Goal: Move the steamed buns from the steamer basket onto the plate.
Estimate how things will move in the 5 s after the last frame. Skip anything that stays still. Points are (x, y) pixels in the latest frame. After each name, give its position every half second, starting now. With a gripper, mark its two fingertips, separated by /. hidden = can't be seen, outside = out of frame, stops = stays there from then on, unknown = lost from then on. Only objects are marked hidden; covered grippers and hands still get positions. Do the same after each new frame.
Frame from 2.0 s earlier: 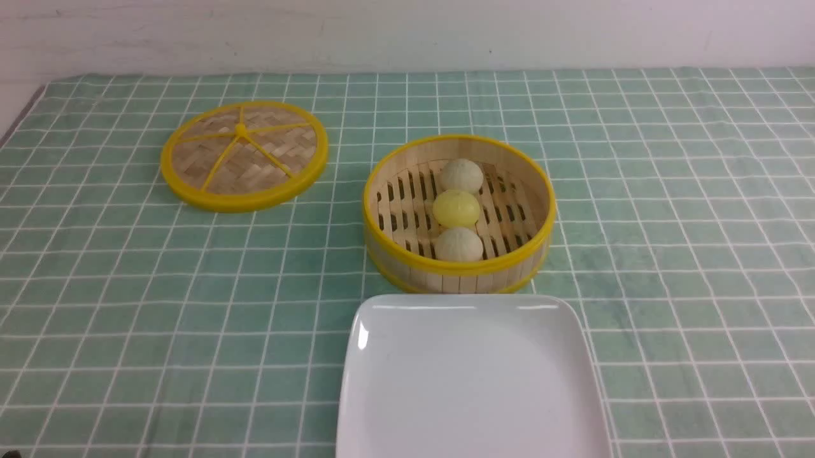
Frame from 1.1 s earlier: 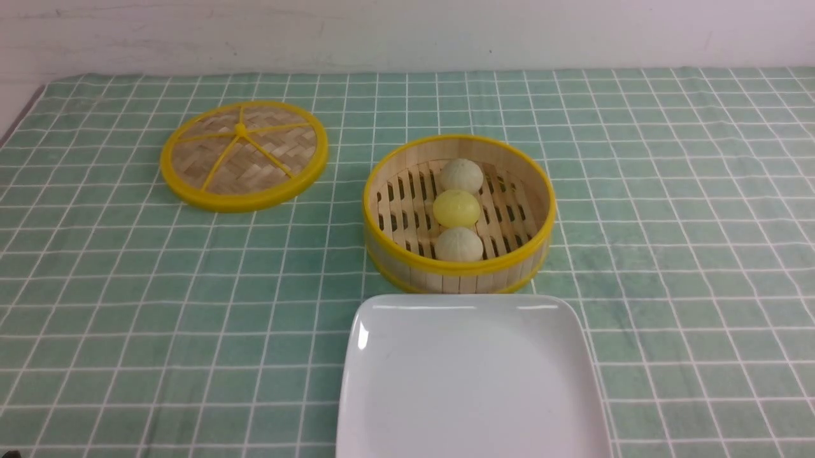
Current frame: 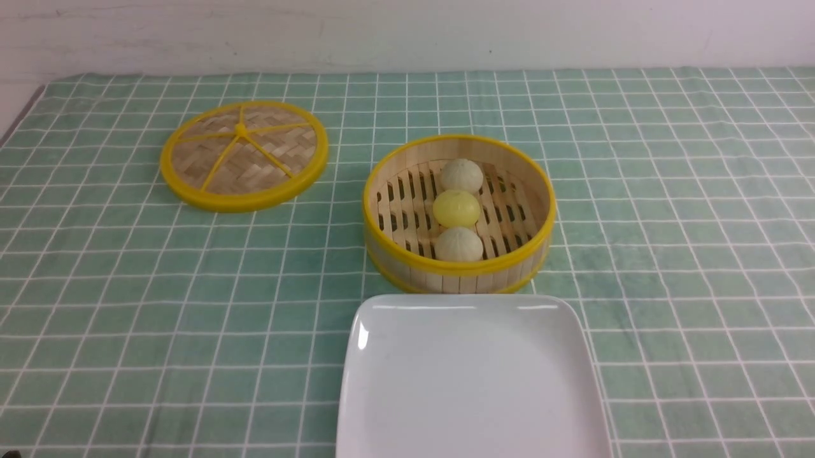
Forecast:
robot's left gripper: outside outside outside outside outside/(10, 419) outside outside outside (179, 118)/(208, 110) (255, 161)/(275, 159) (279, 196)/(295, 195)
robot's right gripper: outside outside outside outside outside outside outside (779, 19)/(799, 11) (717, 41)/(730, 32) (625, 81)/(636, 69) (583, 121)/(593, 110)

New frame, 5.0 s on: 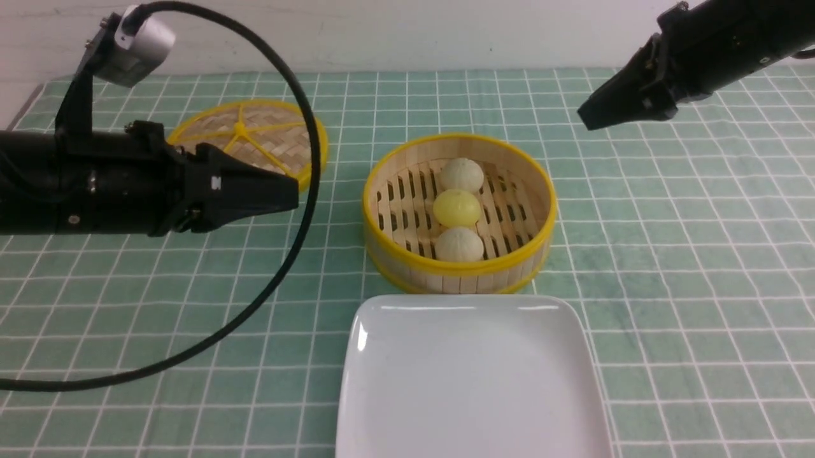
white steamed bun: (458, 247) (458, 247) (458, 247) (458, 247) (459, 247) (460, 247) (461, 247) (459, 218) (428, 200) (384, 281) (391, 342)
robot's left gripper: (279, 196)/(295, 195) (346, 211)/(365, 215) (377, 195)/(405, 196) (420, 200)/(450, 204) (442, 221)/(472, 230) (440, 228)/(470, 236) (447, 232)/(466, 238) (460, 226)/(462, 226) (436, 155)/(438, 156) (391, 261)/(394, 262) (405, 330)/(407, 331)
robot's right gripper: (583, 121)/(593, 110) (576, 121)/(586, 112) (581, 142)/(589, 132) (583, 145)/(591, 135) (584, 148)/(591, 138) (584, 148)/(592, 138) (584, 148)/(592, 138) (584, 148)/(591, 138) (580, 145)/(588, 135) (589, 118)/(595, 105) (590, 117)/(596, 104)

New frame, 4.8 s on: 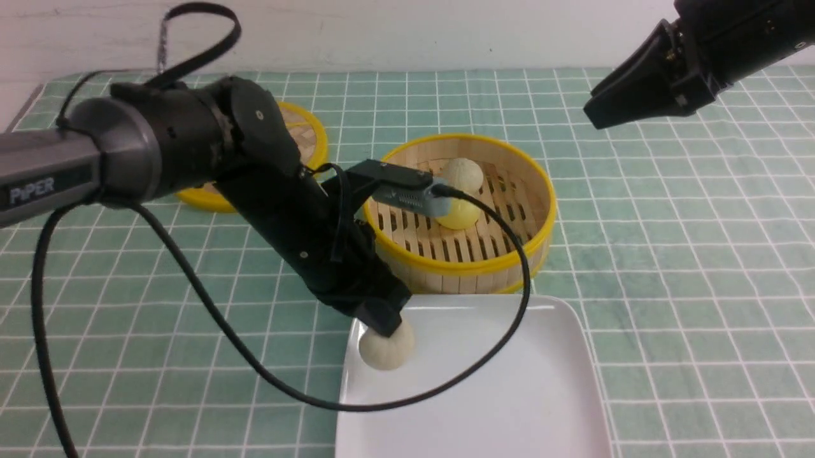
yellow steamed bun: (456, 209) (456, 209) (456, 209) (456, 209) (456, 209) (456, 209) (456, 209) (455, 209) (455, 209) (522, 45) (586, 181)
robot's left gripper: (391, 324)/(393, 325) (407, 323)/(409, 324) (394, 322)/(425, 338) (384, 159)/(425, 179) (312, 66)/(364, 89) (309, 62)/(359, 83) (305, 62)/(355, 84) (301, 62)/(351, 84) (301, 59)/(347, 80) (299, 36)/(343, 56) (300, 34)/(344, 55)
robot's right gripper: (590, 117)/(596, 104) (590, 117)/(596, 104) (590, 117)/(596, 104) (591, 115)/(601, 104) (491, 152)/(505, 133) (467, 196)/(481, 177) (457, 196)/(471, 177) (451, 215)/(465, 197) (455, 204)/(456, 203) (529, 28)/(530, 27) (585, 172)/(586, 171)

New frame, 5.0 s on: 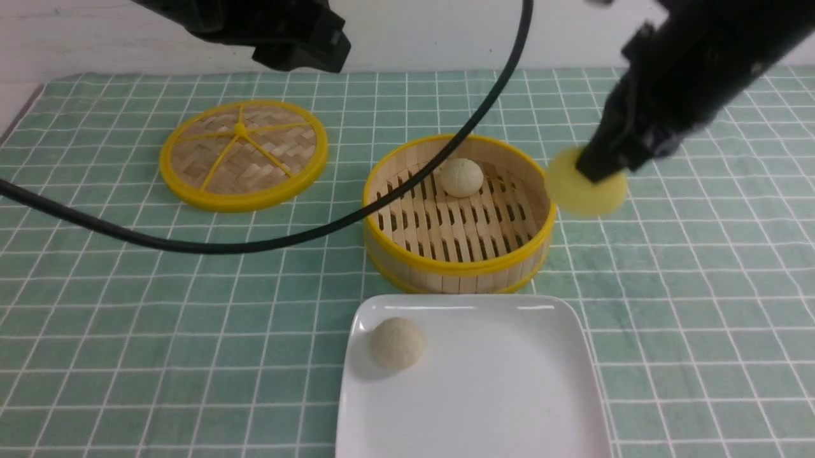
yellow steamed bun: (586, 181) (583, 280) (569, 295) (555, 311) (552, 326) (551, 342) (550, 354) stops
white steamed bun: (461, 177) (461, 177) (461, 177) (461, 177) (461, 177) (461, 177) (461, 177) (461, 177) (463, 178) (471, 183) (500, 216)
robot's left gripper: (300, 34)/(344, 55) outside/(237, 1) (220, 170)/(256, 193) (245, 218)/(270, 235) (245, 216)/(270, 234) (244, 214)/(271, 232) (243, 214)/(269, 232) (242, 206)/(268, 225) (242, 203)/(268, 221) (242, 201)/(269, 219) (241, 188)/(268, 205)
robot's right gripper: (585, 172)/(586, 171) (581, 271)/(582, 270) (565, 281)/(565, 280) (555, 295)/(556, 293) (546, 336)/(546, 335) (540, 345)/(550, 324) (510, 156)/(534, 124) (455, 155)/(480, 130) (456, 182)/(478, 159) (462, 149)/(463, 148) (512, 32)/(513, 31)

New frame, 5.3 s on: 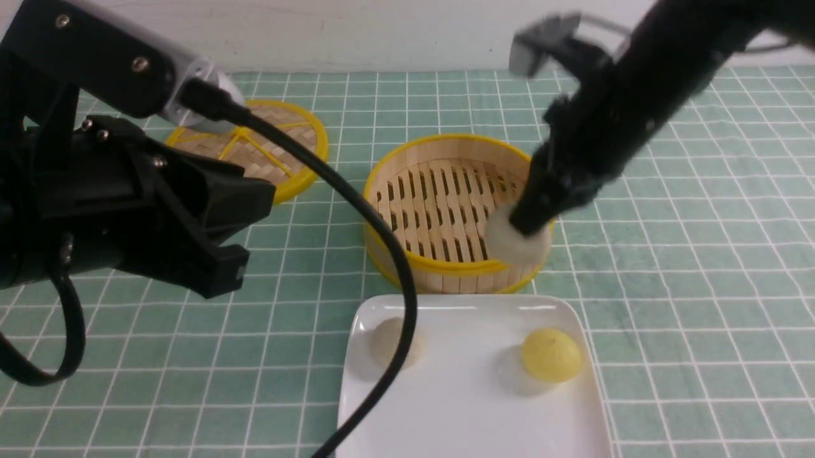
white steamed bun: (517, 235) (488, 303) (480, 339) (479, 364) stops
robot's left gripper: (240, 180)/(268, 197) (240, 180)/(268, 197) (240, 177)/(268, 194) (240, 174)/(268, 191) (239, 170)/(267, 187) (233, 135)/(263, 151) (232, 131)/(262, 147) (229, 116)/(259, 132) (229, 113)/(259, 129) (229, 113)/(259, 129) (226, 102)/(257, 117)
robot's right gripper: (517, 211)/(518, 210) (486, 308)/(487, 306) (481, 339)/(481, 338) (472, 346)/(483, 323) (490, 131)/(502, 84) outside outside outside outside outside outside

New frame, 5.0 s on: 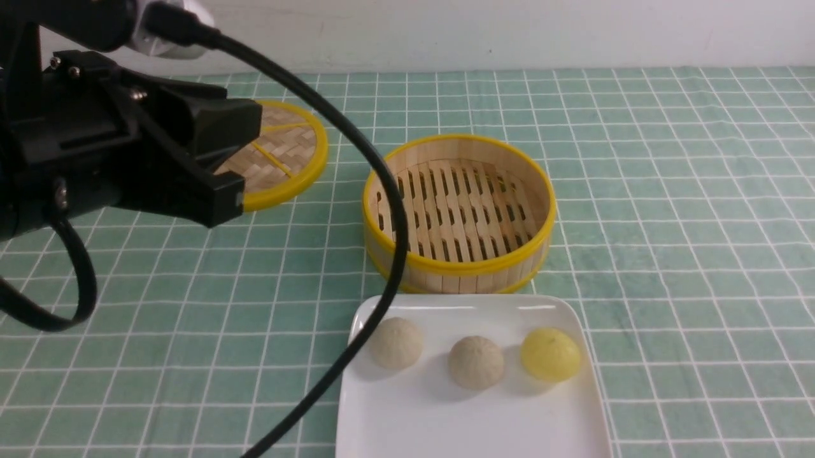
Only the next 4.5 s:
robot's left gripper: (226, 102)/(257, 117) (226, 104)/(257, 119) (223, 106)/(253, 123) (93, 322)/(125, 326) (19, 411)/(55, 412) (30, 449)/(67, 453) outside outside outside outside

